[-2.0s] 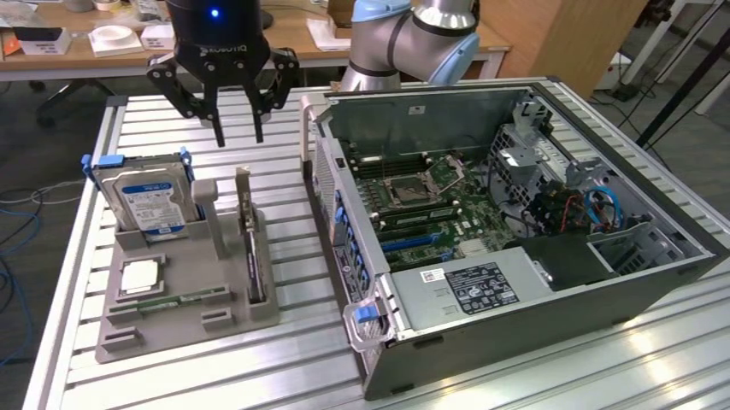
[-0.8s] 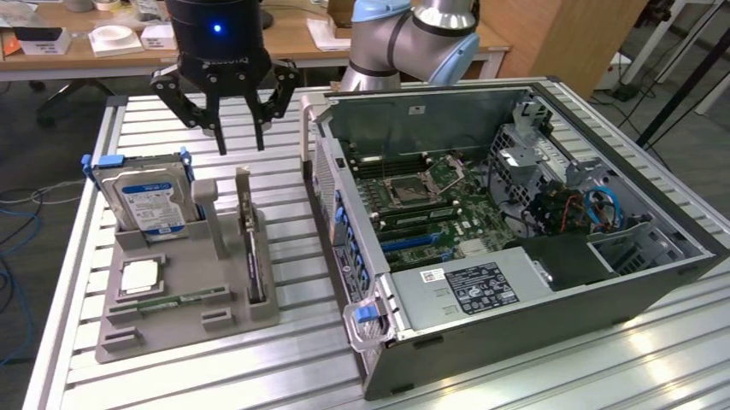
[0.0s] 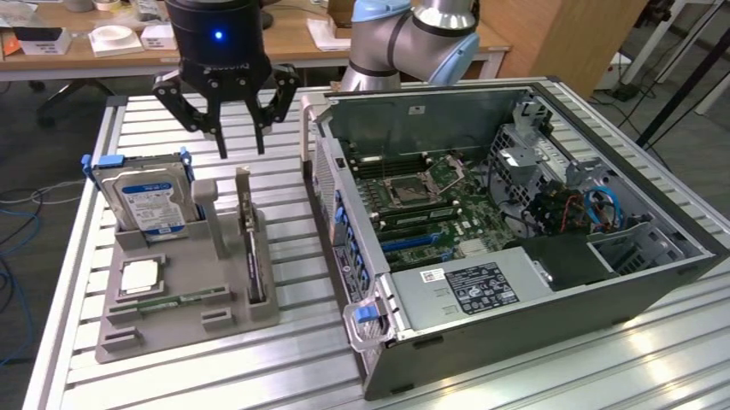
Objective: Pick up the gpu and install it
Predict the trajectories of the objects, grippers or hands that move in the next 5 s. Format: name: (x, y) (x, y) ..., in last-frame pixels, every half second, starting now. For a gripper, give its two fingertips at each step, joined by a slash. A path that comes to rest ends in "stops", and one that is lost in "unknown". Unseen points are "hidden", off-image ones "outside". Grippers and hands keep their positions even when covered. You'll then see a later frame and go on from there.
gripper: (260, 152)/(226, 156) (260, 153)/(227, 158) (260, 156)/(227, 161) (261, 160)/(228, 164) (261, 162)/(228, 166) (262, 164)/(228, 168) (262, 165)/(228, 169) (262, 166)/(228, 171) stops

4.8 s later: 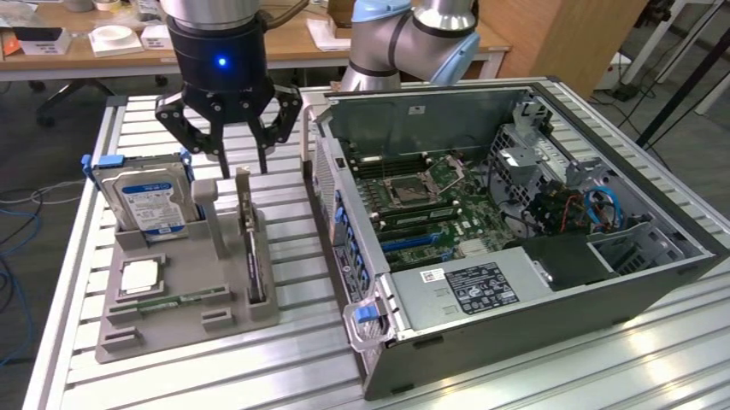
gripper: (263, 171)/(229, 175) (263, 172)/(229, 176) (263, 173)/(230, 178) (263, 177)/(230, 181) (264, 182)/(230, 186) (265, 187)/(231, 192) (265, 191)/(232, 196) (266, 194)/(232, 199) stops

